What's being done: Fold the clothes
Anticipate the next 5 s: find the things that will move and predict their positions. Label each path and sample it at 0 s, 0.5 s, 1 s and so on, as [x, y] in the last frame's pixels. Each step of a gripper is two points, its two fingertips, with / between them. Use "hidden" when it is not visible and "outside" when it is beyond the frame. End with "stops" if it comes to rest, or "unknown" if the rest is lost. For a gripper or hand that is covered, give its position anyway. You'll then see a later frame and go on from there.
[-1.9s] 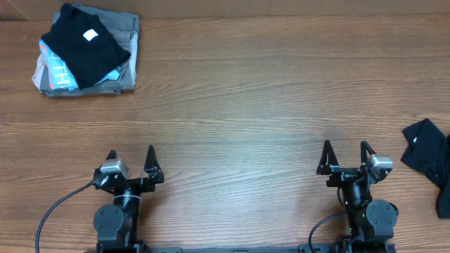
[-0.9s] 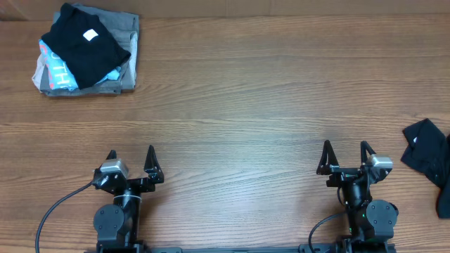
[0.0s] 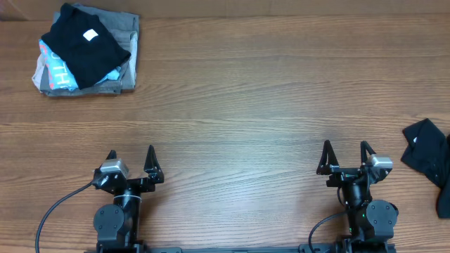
robot's right gripper: [326, 143]/[361, 144] [326, 143]/[361, 144] [306, 152]/[331, 143] [319, 139]/[347, 125] [380, 90]/[417, 110] [413, 124]/[447, 147] [442, 143]/outside [444, 158]/outside [448, 162]/outside [445, 176]/outside outside

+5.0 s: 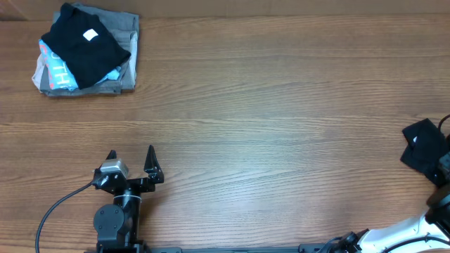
black T-shirt: [435, 160] [425, 137] [333, 107] [269, 90] [263, 90] [258, 91] stops
robot's right gripper: outside [428, 110]/[428, 110] [274, 59]/[274, 59] [201, 81]/[233, 82] [300, 64]/[332, 82] [358, 93]/[387, 121] [346, 96]/[374, 114] [331, 105]/[354, 116] [330, 113]/[347, 120] [333, 109]/[353, 117] [331, 106]/[347, 112]

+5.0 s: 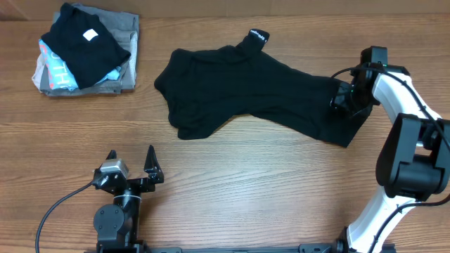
robot's left gripper: [116, 151]/[151, 146] [116, 151]/[151, 146] [116, 151]/[151, 146] [116, 151]/[151, 146] [116, 151]/[151, 146] [137, 144]/[171, 150] [148, 144]/[180, 149] [172, 143]/[200, 142] [174, 133]/[200, 134] [183, 131]/[197, 132] [188, 144]/[188, 144]
robot's right gripper: [331, 106]/[347, 112] [341, 110]/[342, 111] [356, 113]/[356, 114] [345, 141]/[345, 141] [339, 153]/[339, 153] [345, 150]/[345, 150] stops

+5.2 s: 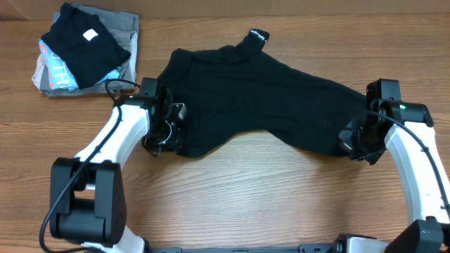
black T-shirt: [257, 100] [252, 108] [250, 112] [250, 114] [250, 115] [250, 117] [250, 117] [250, 117] [246, 118] [242, 134] [255, 157]
robot's left gripper: [183, 148]/[183, 148] [174, 155]/[175, 155] [160, 158]/[160, 158] [147, 161]/[147, 161] [148, 161]/[148, 160] [148, 161]/[148, 161] [148, 161]/[148, 161] [149, 162]/[149, 162] [143, 158]/[143, 158] [125, 168]/[125, 167] [109, 133]/[109, 133]
robot's right gripper: [343, 149]/[347, 153] [333, 138]/[363, 160] [335, 140]/[360, 165] [312, 156]/[336, 178] [314, 167]/[335, 190] [315, 176]/[328, 191] [316, 179]/[326, 189] [323, 185]/[324, 185] [344, 163]/[344, 164] [383, 151]/[383, 151] [392, 116]/[392, 116]

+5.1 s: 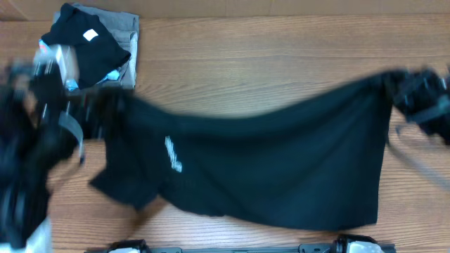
black T-shirt: [259, 163] [260, 59] [248, 46] [243, 78] [246, 96] [250, 106] [253, 111] [255, 114] [254, 115] stops
robot's left gripper: [115, 85]/[115, 85] outside [144, 54]/[145, 54] [169, 119]/[169, 119] [175, 162]/[176, 162] [176, 186]/[176, 186] [180, 192]/[180, 192] [187, 187]/[187, 187] [175, 178]/[175, 178] stops
robot's right gripper: [385, 76]/[386, 76] [407, 4]/[407, 5] [377, 58]/[377, 58] [353, 106]/[354, 106] [354, 135]/[355, 135] [363, 160]/[363, 160] [362, 168]/[362, 168] [363, 161]/[364, 161] [363, 158]/[365, 162] [352, 175]/[357, 180] [340, 184]/[347, 192]

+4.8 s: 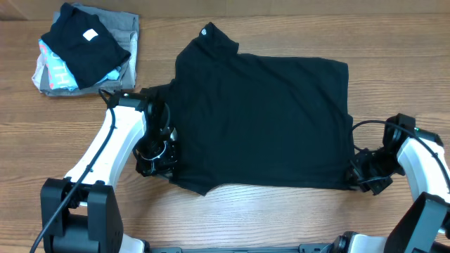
black T-shirt: [255, 118] [255, 118] [256, 119] [257, 122] [255, 116] [256, 105] stops
robot's left gripper: [175, 179]/[175, 179] [175, 177]/[175, 177] [175, 177]/[175, 177] [172, 186]/[172, 186] [174, 166]/[174, 166] [174, 128]/[174, 128] [171, 121]/[171, 121] [164, 113]/[181, 111] [162, 111]/[178, 109] [179, 138]/[190, 134] [182, 130]/[194, 124]
robot's right gripper: [345, 180]/[350, 187] [335, 184]/[346, 198] [339, 188]/[341, 191] [342, 200]/[342, 200] [353, 180]/[354, 181] [353, 153]/[354, 153] [340, 137]/[340, 137] [333, 119]/[349, 141] [338, 113]/[358, 138] [335, 127]/[356, 152] [335, 127]/[356, 151]

